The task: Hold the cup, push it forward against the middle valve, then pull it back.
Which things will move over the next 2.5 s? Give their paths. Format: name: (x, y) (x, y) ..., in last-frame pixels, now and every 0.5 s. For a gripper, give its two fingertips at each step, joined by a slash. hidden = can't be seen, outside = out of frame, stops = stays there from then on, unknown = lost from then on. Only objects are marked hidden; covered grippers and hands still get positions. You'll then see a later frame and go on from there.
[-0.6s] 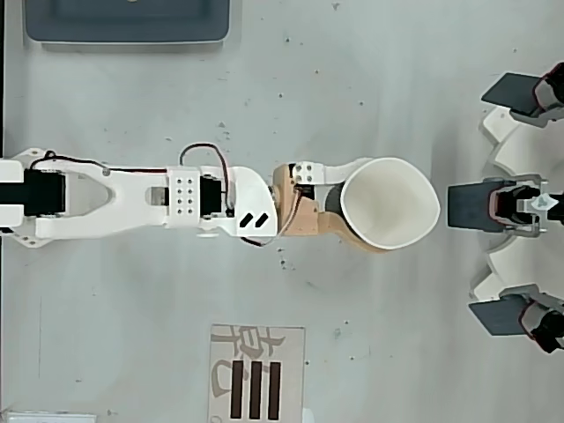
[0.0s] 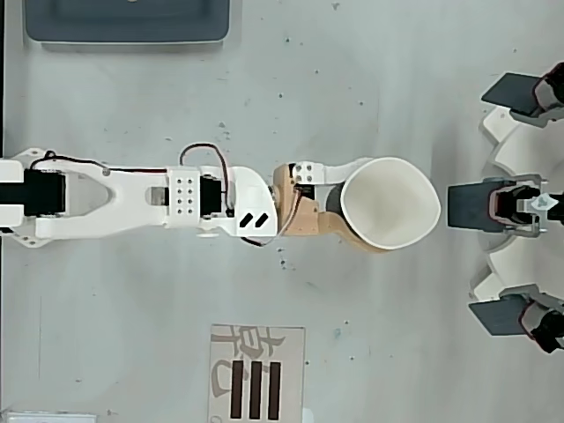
white and tan robot gripper: (388, 164)/(390, 249) (395, 163)/(397, 249) (397, 163)/(399, 248) (399, 164)/(401, 247) (398, 164)/(400, 247) (386, 163)/(389, 249)

